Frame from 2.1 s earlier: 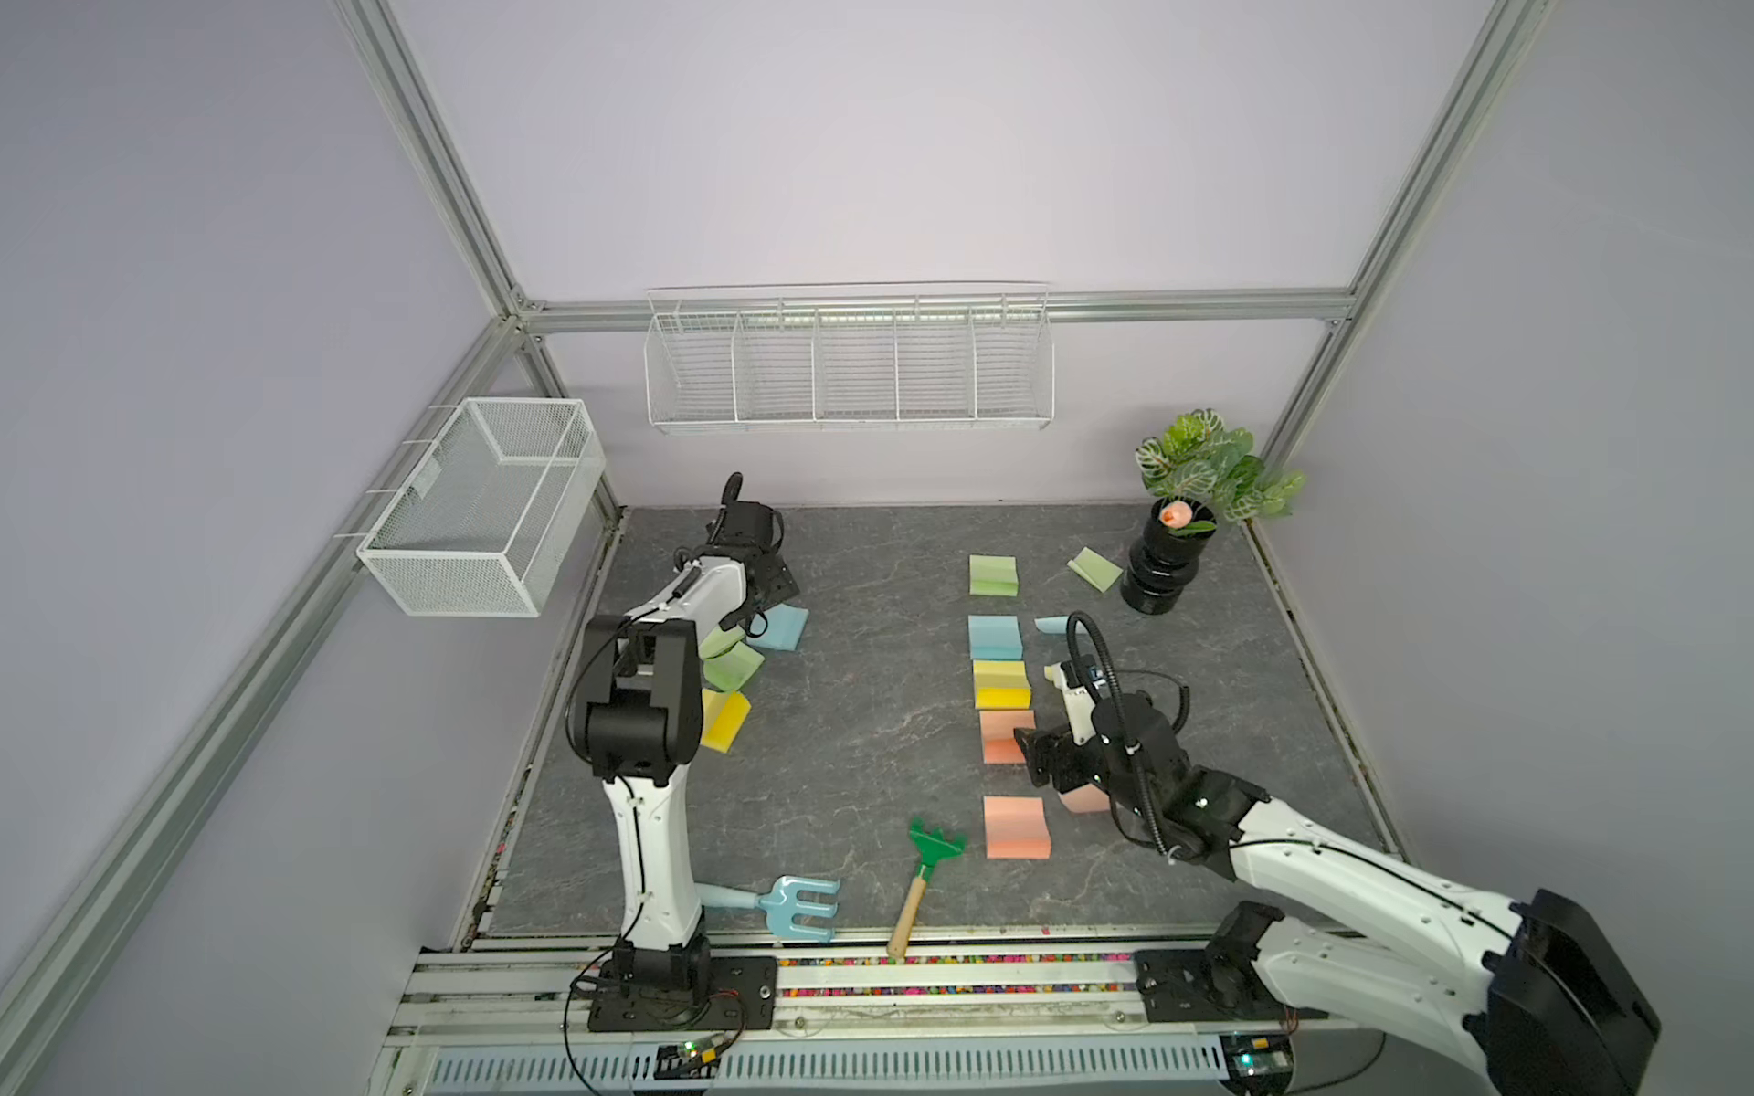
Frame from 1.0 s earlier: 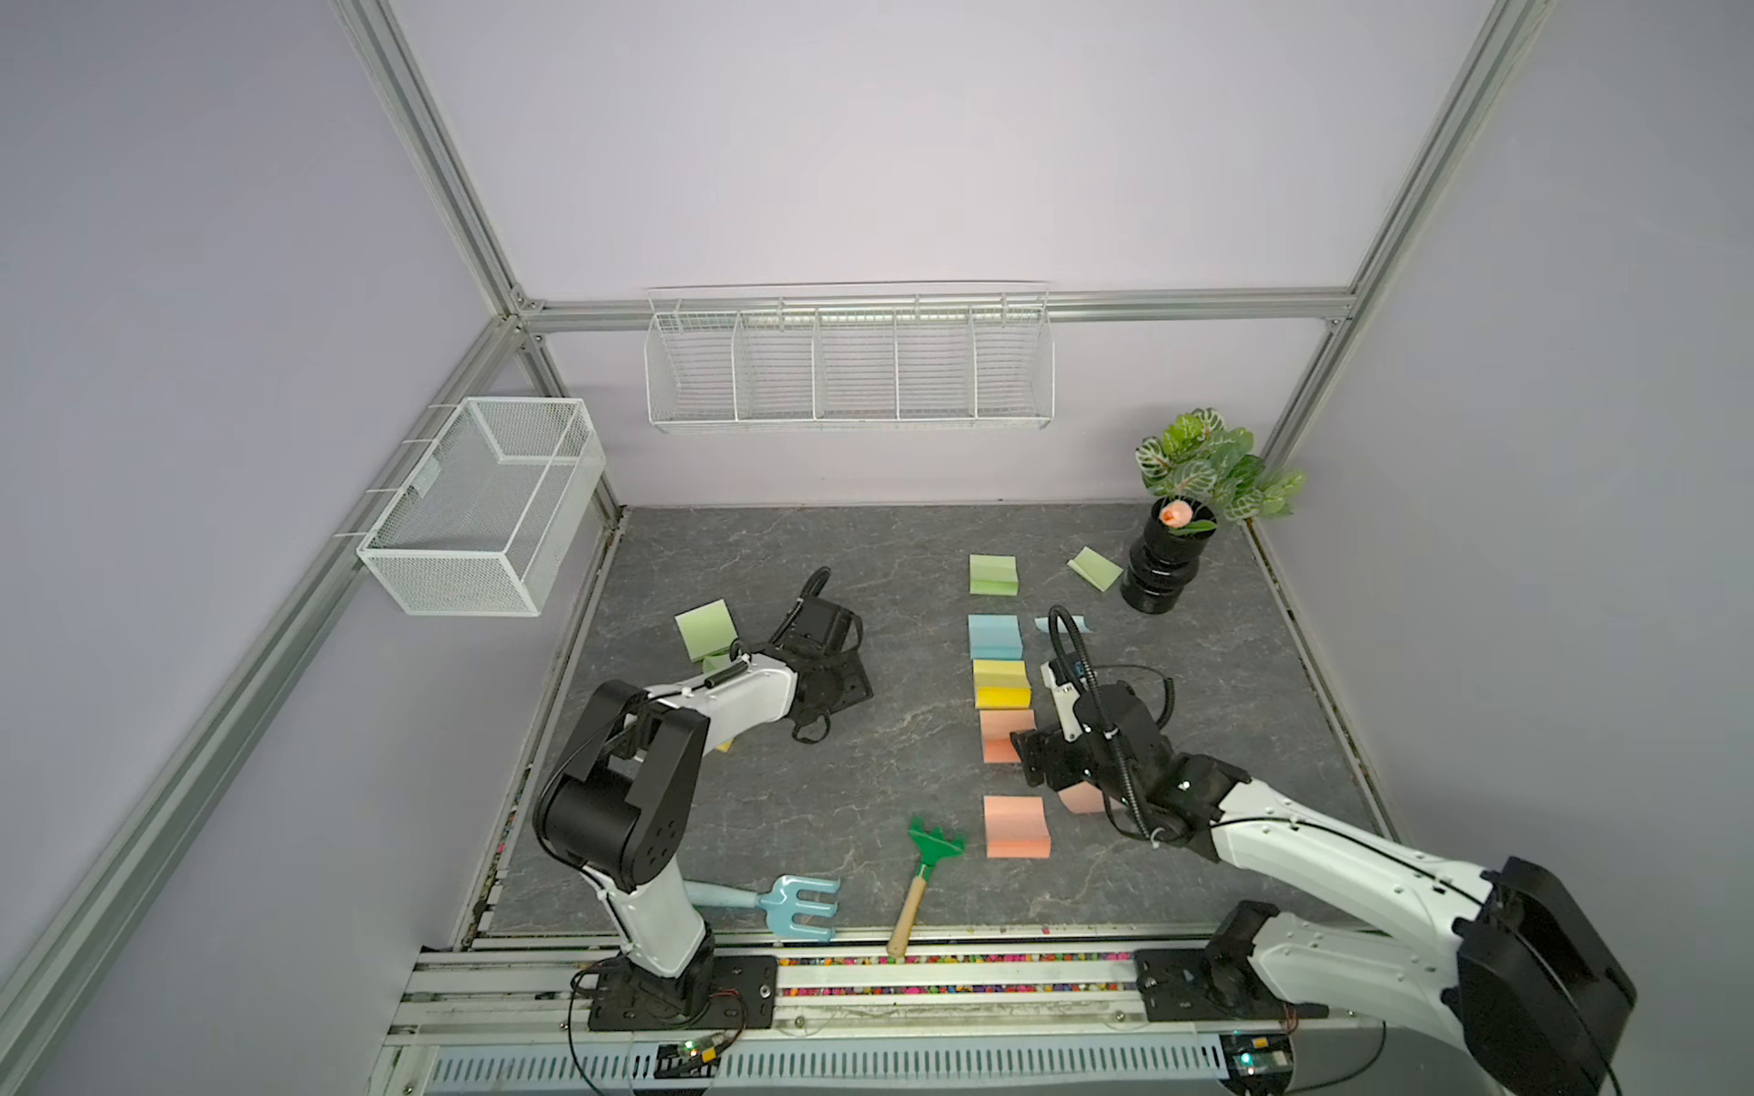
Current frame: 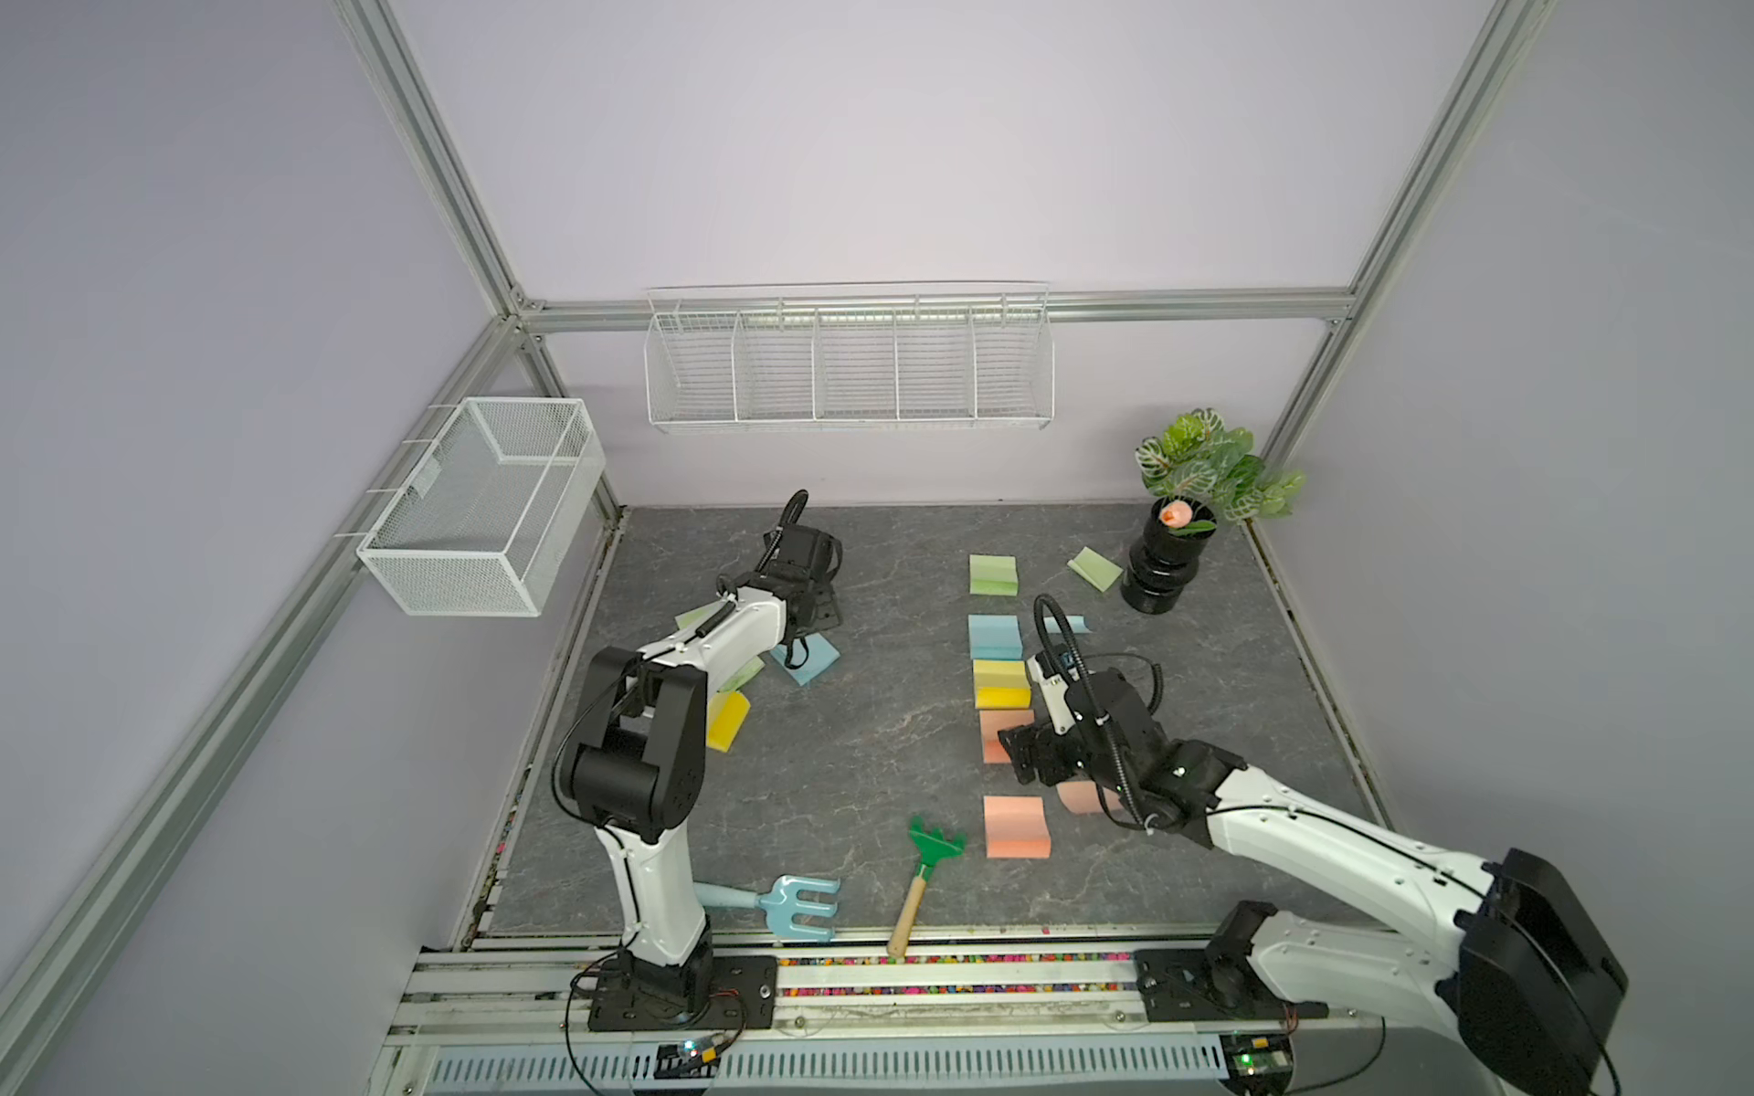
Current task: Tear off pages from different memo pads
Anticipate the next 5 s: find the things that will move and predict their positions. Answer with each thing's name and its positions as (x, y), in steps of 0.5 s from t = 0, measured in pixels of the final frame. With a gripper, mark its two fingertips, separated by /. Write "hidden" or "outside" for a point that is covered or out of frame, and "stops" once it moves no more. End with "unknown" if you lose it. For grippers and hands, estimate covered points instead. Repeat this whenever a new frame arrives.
blue memo pad: (806, 658) (806, 658) (800, 685) (852, 734) (891, 743) (891, 740) (902, 737) stops
blue memo page: (806, 658) (806, 658) (800, 685) (852, 734) (891, 743) (891, 740) (902, 737) stops
robot's left gripper: (781, 621)/(824, 609) (779, 627)/(819, 621) (784, 660)/(816, 652) (827, 716)/(863, 701) (884, 726)/(920, 709) (854, 742)/(895, 727) (878, 750)/(916, 735) (890, 733)/(932, 724) (869, 748)/(917, 753) stops

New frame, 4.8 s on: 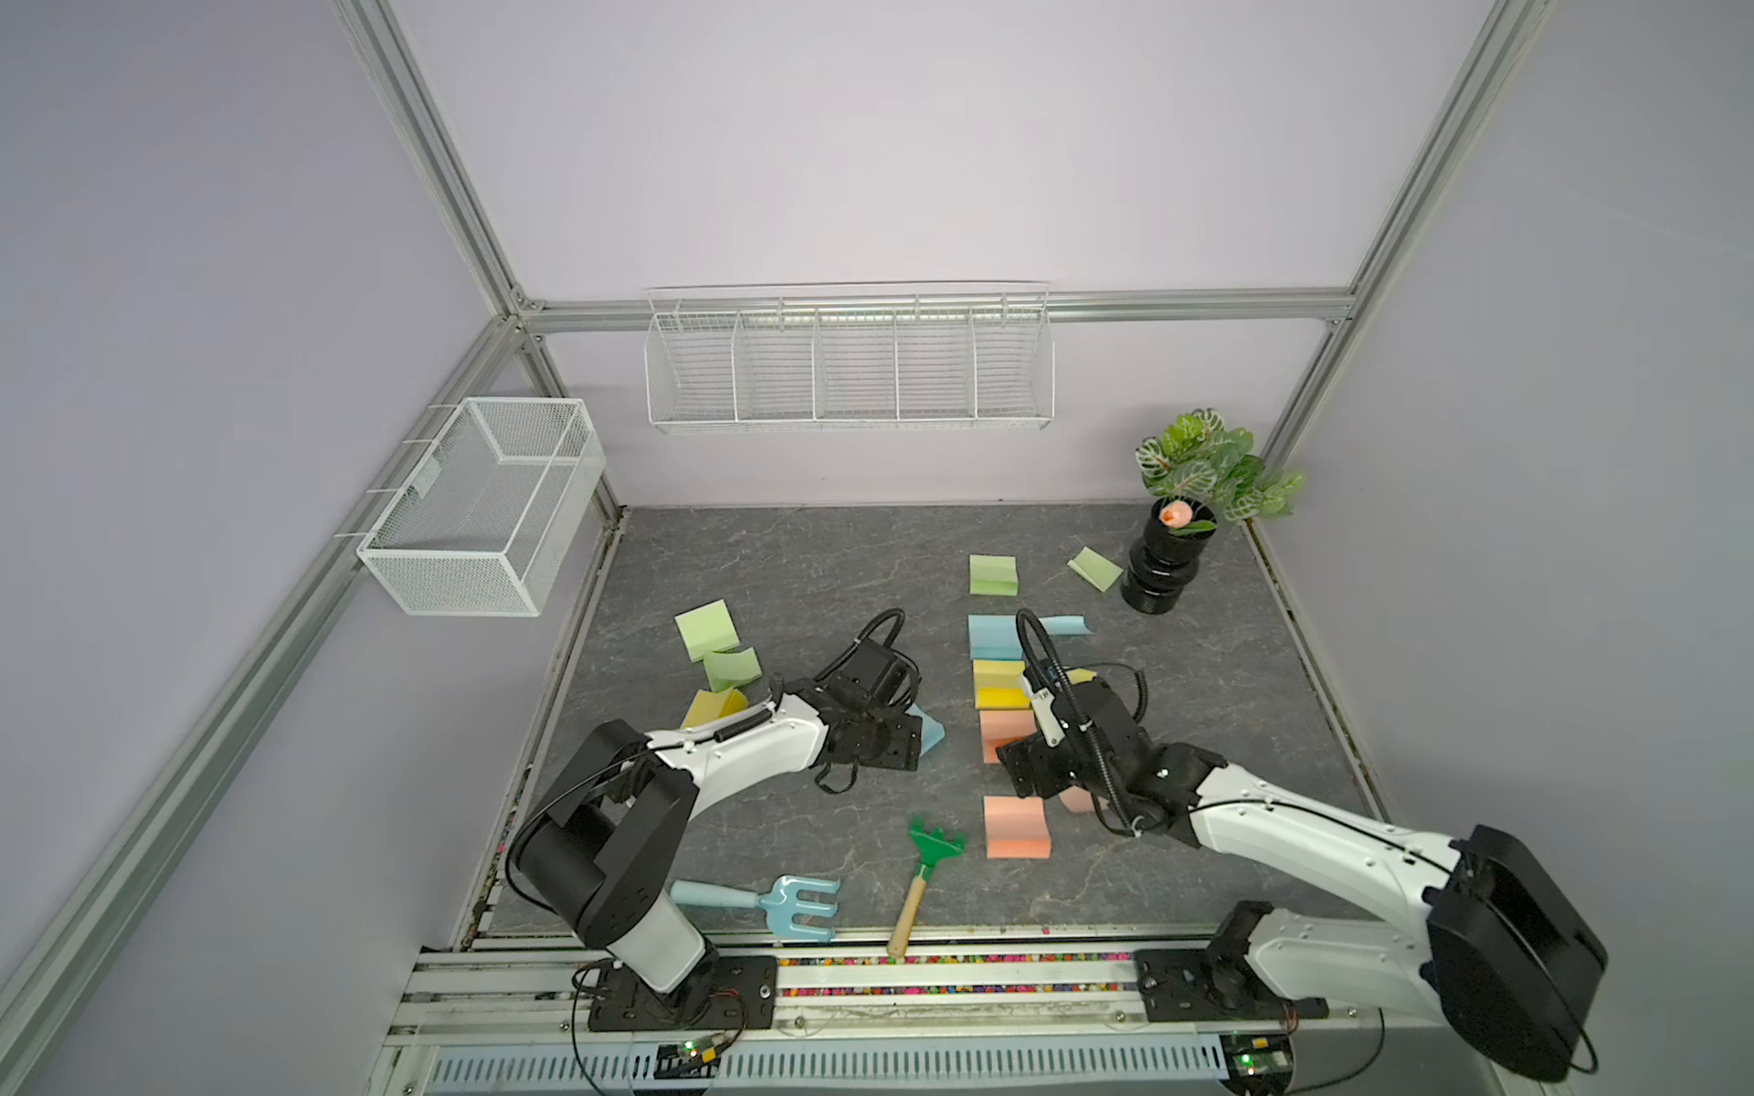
blue memo page: (913, 732) (913, 732) (913, 734) (913, 729) (907, 734) (896, 737) (896, 737) (888, 716) (886, 703) (891, 699) (899, 683)
robot's left gripper: (871, 745)/(919, 750) (869, 743)/(917, 747) (856, 729)/(906, 732) (847, 730)/(895, 729) (827, 717)/(877, 713) (745, 715)/(801, 697) (728, 713)/(784, 691) (764, 710)/(819, 694) (836, 691)/(878, 699) (866, 697)/(886, 707) (870, 700)/(872, 701)
robot's right gripper: (999, 750)/(1051, 726) (997, 753)/(1048, 729) (980, 743)/(1031, 719) (924, 713)/(972, 687) (897, 717)/(933, 673) (887, 739)/(902, 692) (899, 732)/(900, 724) (899, 710)/(899, 708) (905, 709)/(905, 707) (914, 698)/(914, 696) (918, 679)/(918, 677)

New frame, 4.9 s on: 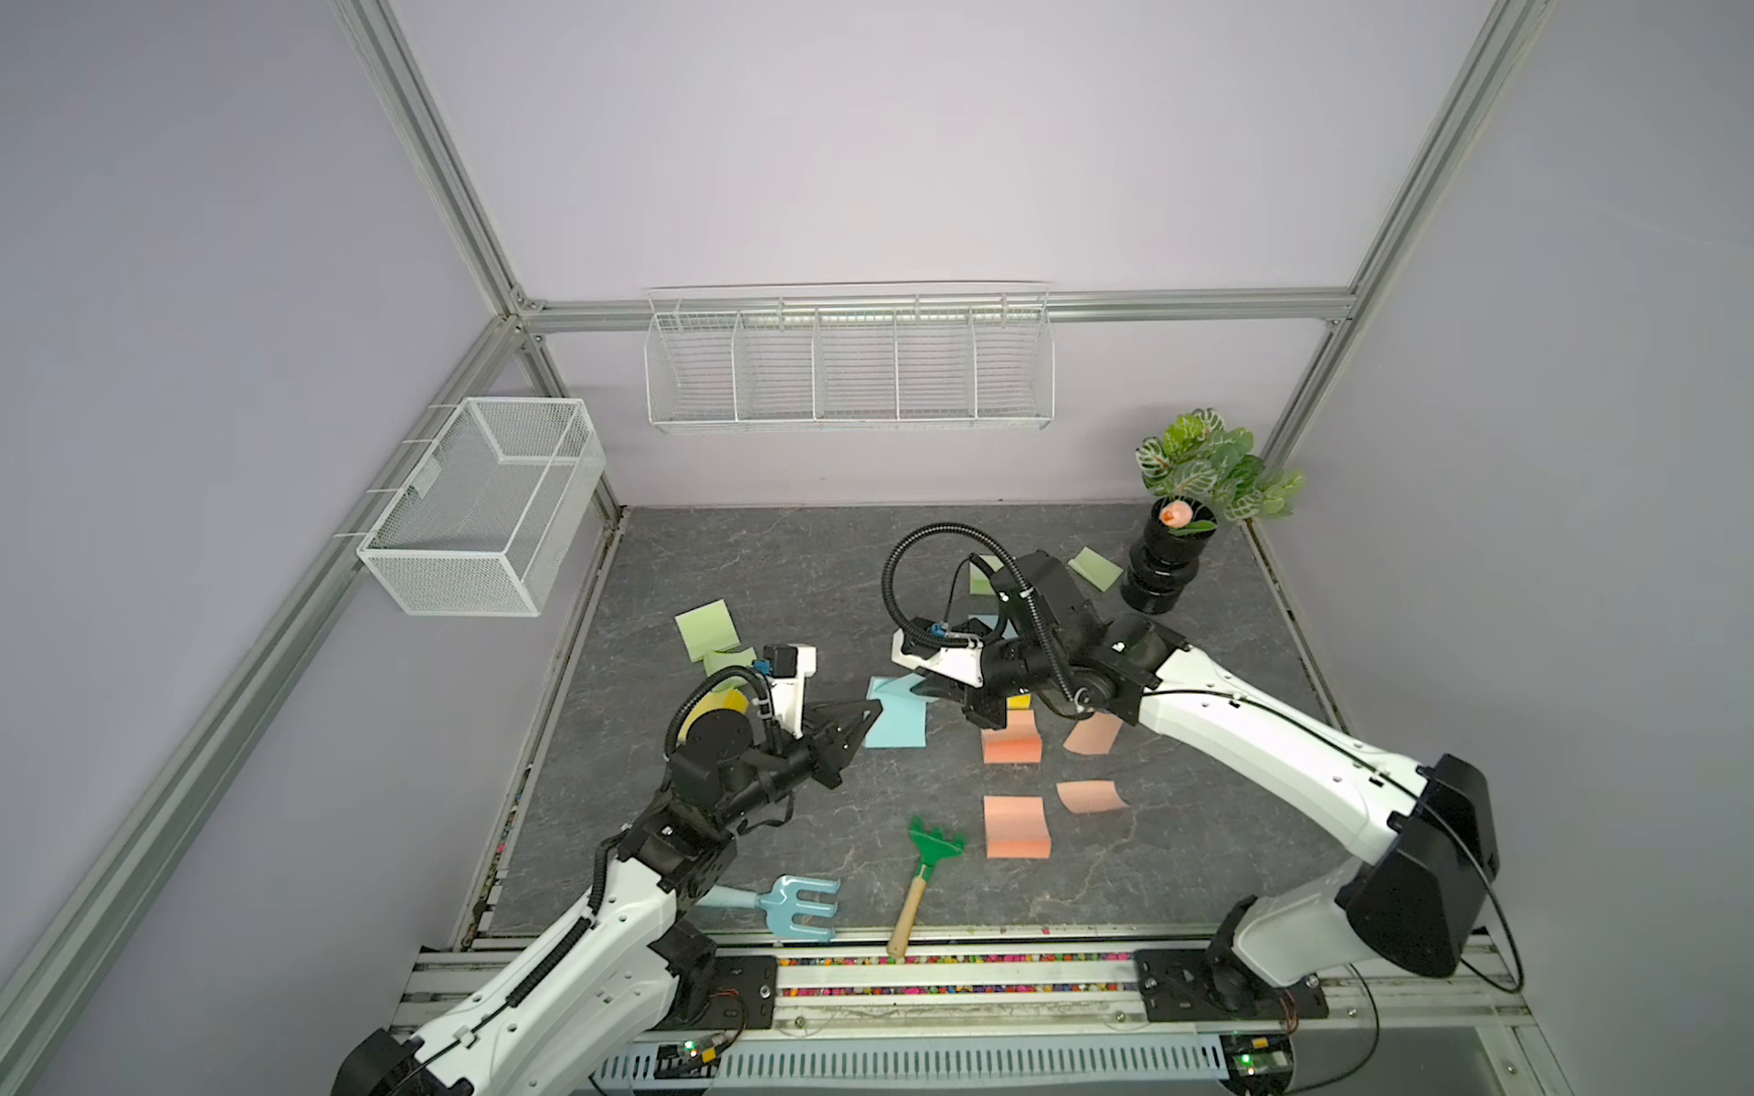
blue memo pad: (896, 712) (856, 695) (794, 694) (796, 697) (817, 701) (847, 649) (868, 611) stops
blue memo page: (896, 693) (907, 652) hidden hidden (929, 619) stops
robot's left gripper: (873, 703)/(876, 704) (832, 692)/(835, 691) (771, 694)/(774, 693) (774, 697)/(778, 696) (800, 699)/(803, 698) (827, 639)/(830, 638) (862, 593)/(864, 592) (864, 594)/(876, 586) (778, 599)/(812, 583) (695, 681)/(730, 660) (731, 683)/(752, 670)
robot's right gripper: (915, 689)/(915, 687) (920, 643)/(921, 641) (921, 612)/(921, 610) (931, 609)/(933, 600) (933, 617)/(946, 591) (996, 641)/(1046, 605) (1011, 687)/(1058, 652) (1006, 689)/(1053, 655) stops

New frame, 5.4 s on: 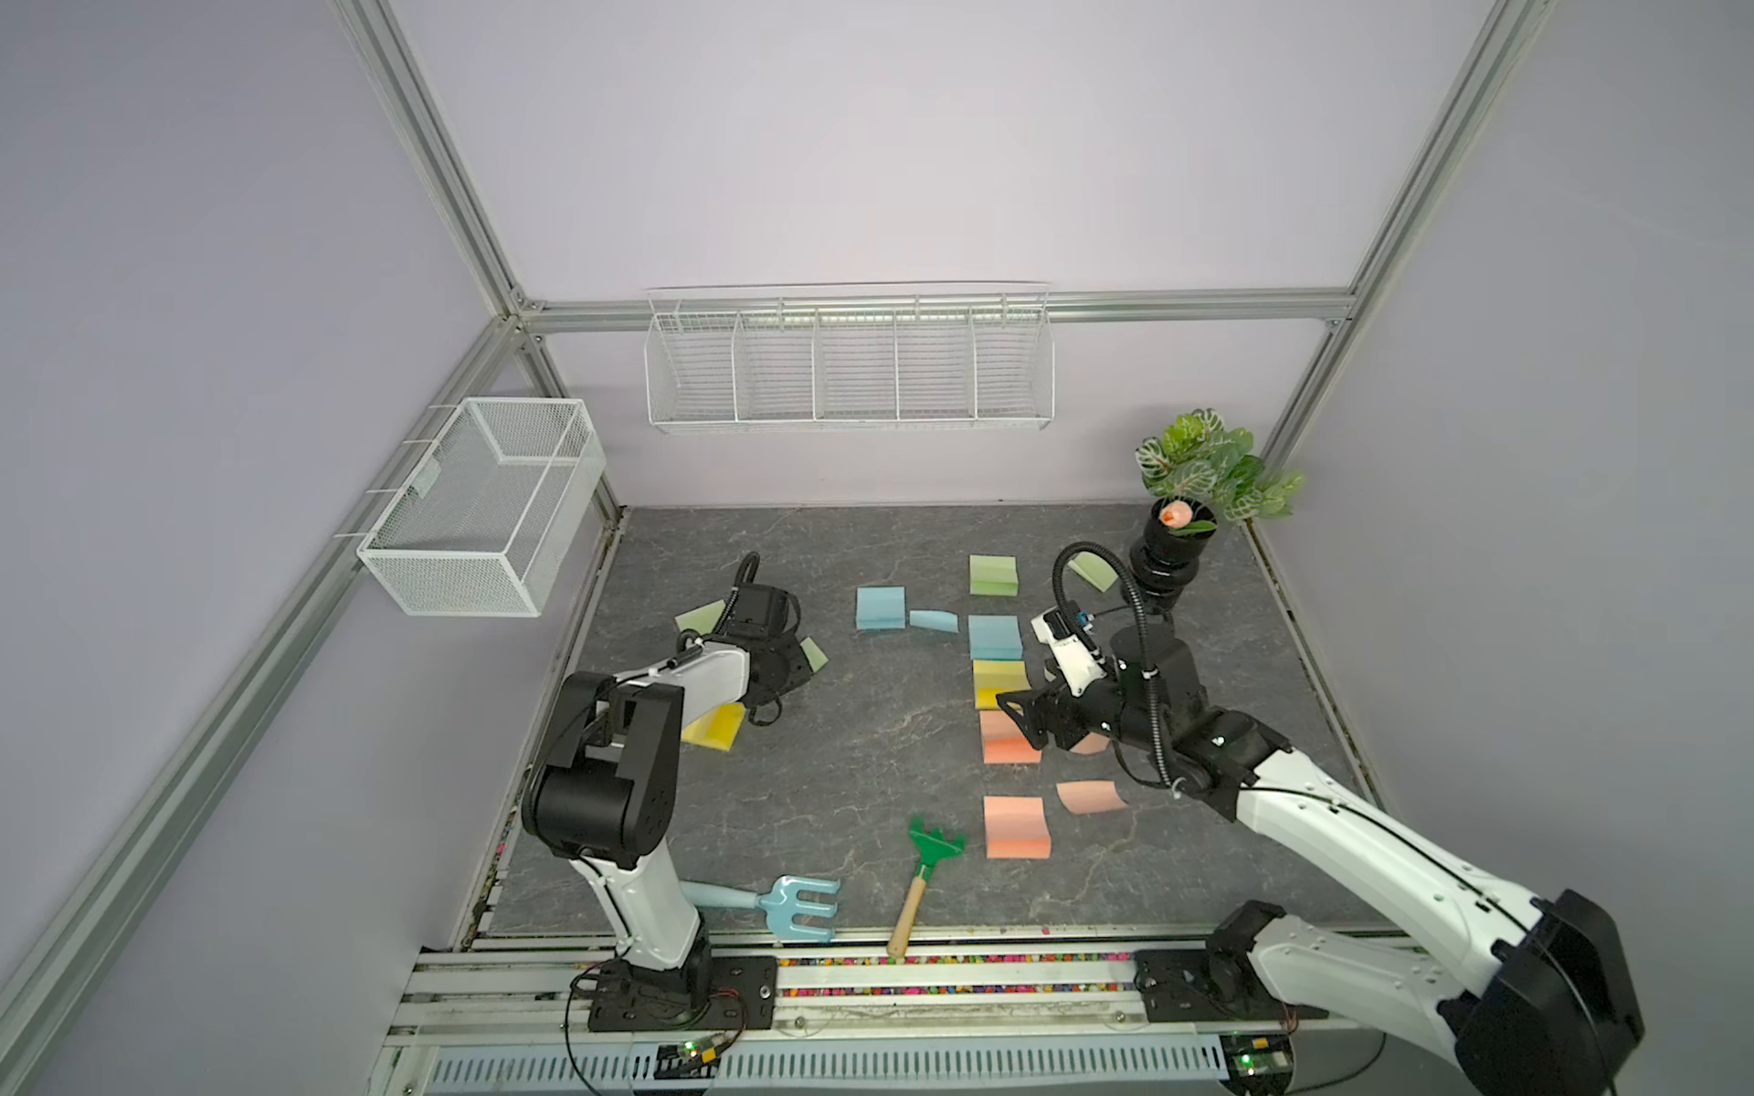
green memo pad: (795, 660) hidden (808, 663) (810, 663) (820, 664) (837, 665) (857, 672) (878, 681) (915, 707) (929, 723) (932, 723)
green memo page: (795, 660) hidden (808, 663) (810, 663) (820, 664) (837, 665) (857, 672) (878, 681) (915, 707) (929, 723) (932, 723)
robot's left gripper: (780, 683)/(801, 672) (852, 728)/(876, 719) (758, 659)/(782, 645) (780, 661)/(804, 649) (803, 672)/(823, 662) (825, 677)/(846, 669) (818, 662)/(841, 652) (842, 669)/(862, 663) (905, 705)/(925, 704) (904, 713)/(936, 713) (909, 732)/(940, 739)

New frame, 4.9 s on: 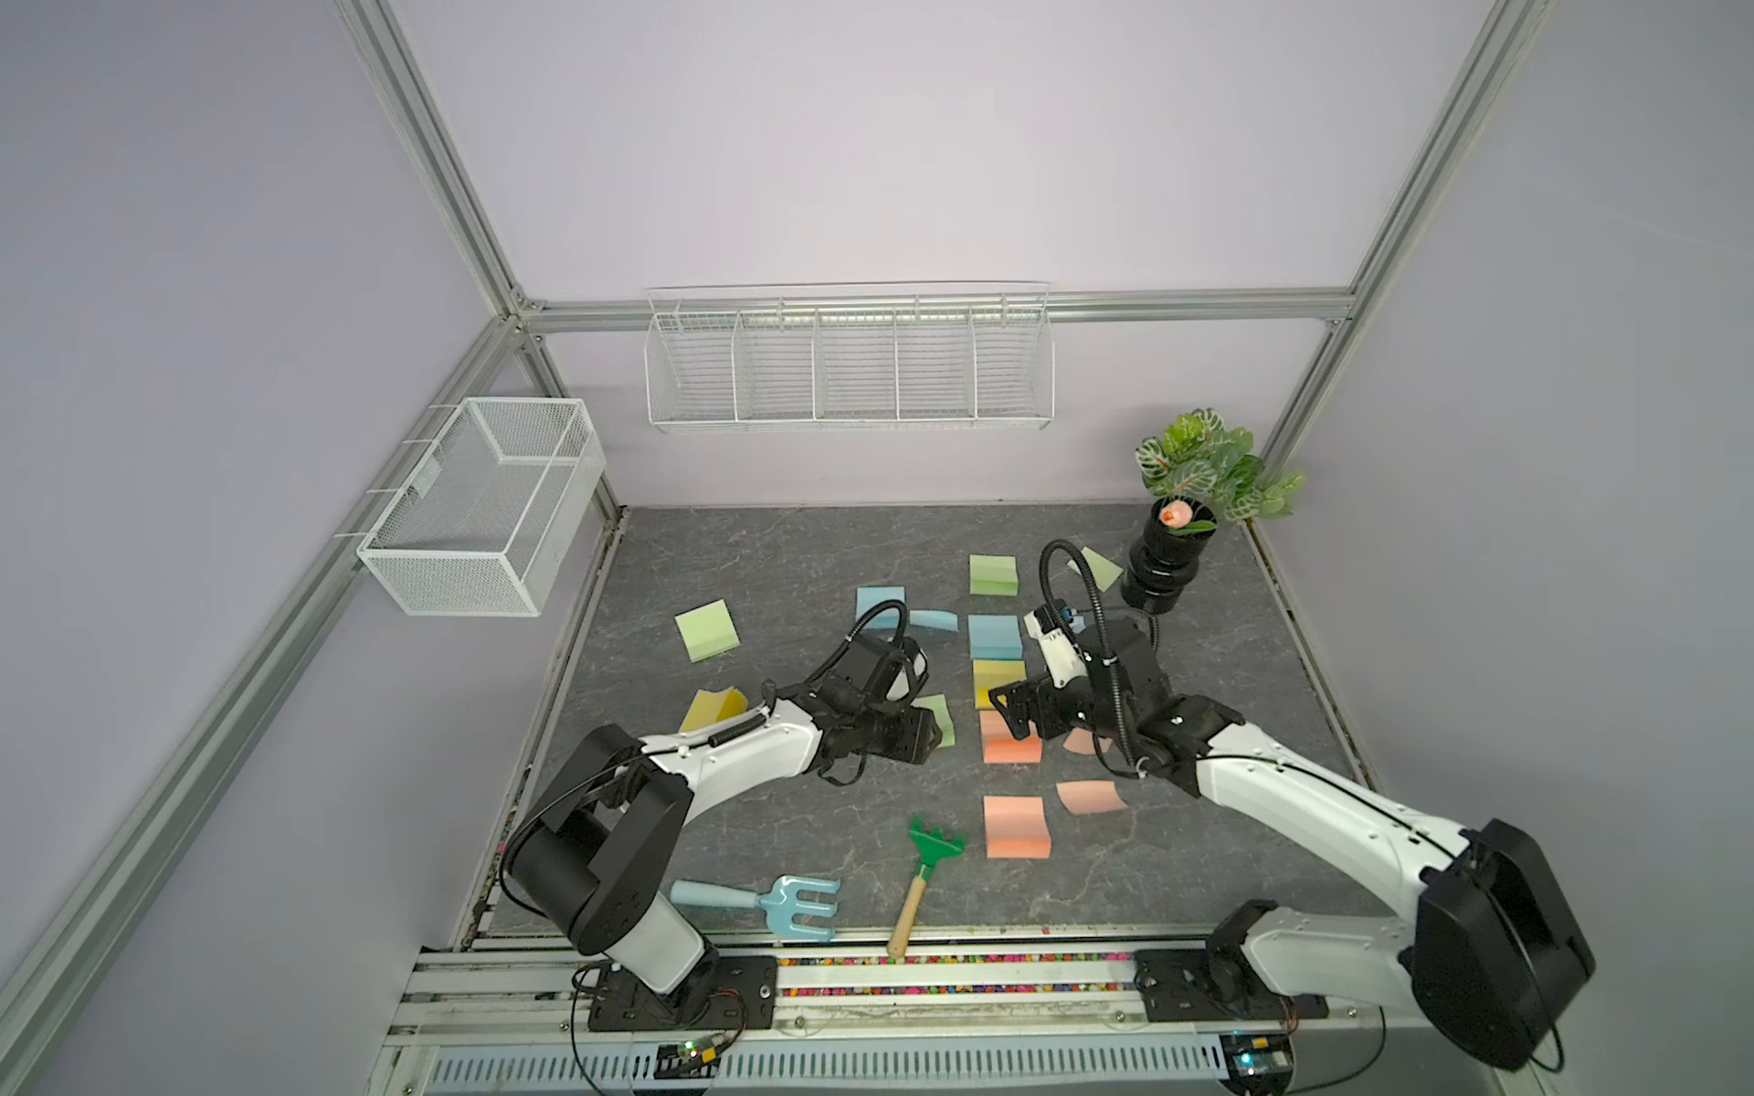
robot's left gripper: (909, 732)/(940, 739) (905, 733)/(936, 740) (904, 728)/(935, 734) (891, 721)/(922, 724) (890, 719)/(921, 721) (890, 717)/(921, 719) (836, 697)/(871, 692) (785, 692)/(823, 681) (785, 694)/(822, 682) (837, 688)/(869, 687) (880, 690)/(906, 703)
robot's right gripper: (991, 693)/(1045, 671) (991, 696)/(1045, 674) (991, 697)/(1044, 675) (987, 704)/(1039, 682) (946, 712)/(992, 690) (939, 724)/(983, 697) (926, 723)/(963, 687) (921, 725)/(939, 695) (927, 711)/(928, 710) (925, 685)/(925, 683) (932, 691)/(933, 689)

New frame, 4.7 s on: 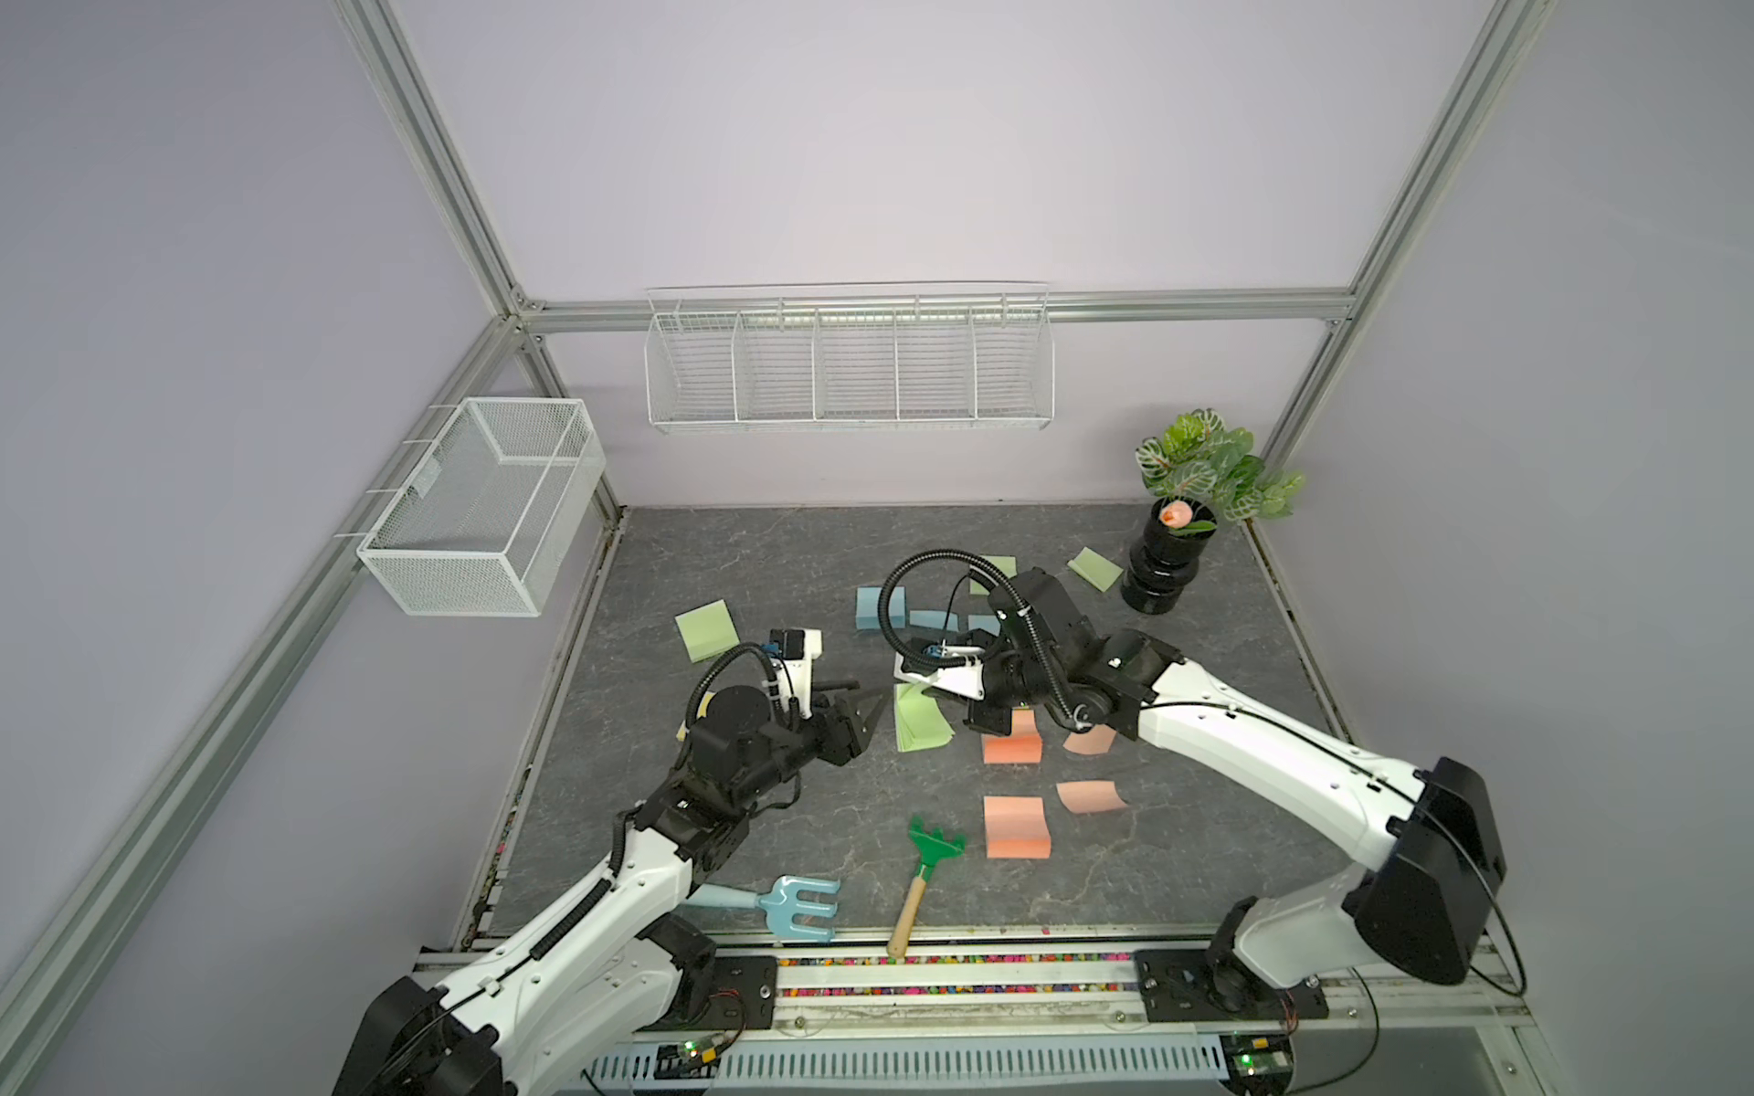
green memo pad: (921, 718) (915, 714) (909, 707) (881, 695) (844, 685) (825, 682) (832, 681) (847, 677) (891, 670) stops
green memo page: (921, 712) (917, 702) (914, 691) hidden hidden hidden hidden (932, 658) stops
robot's left gripper: (858, 684)/(888, 691) (885, 690)/(910, 705) (904, 703)/(911, 707) (883, 692)/(887, 693) (828, 689)/(833, 688) (821, 690)/(826, 689) (823, 692)/(828, 691) (845, 683)/(849, 682) (895, 674)/(898, 672) (853, 663)/(879, 653) (681, 709)/(721, 680)
robot's right gripper: (926, 691)/(926, 689) (933, 691)/(934, 689) (933, 686)/(933, 684) (944, 664)/(945, 662) (936, 627)/(937, 623) (942, 653)/(943, 649) (929, 649)/(930, 641) (950, 686)/(962, 650) (987, 695)/(1027, 645) (986, 691)/(1029, 643) (1002, 686)/(1051, 649)

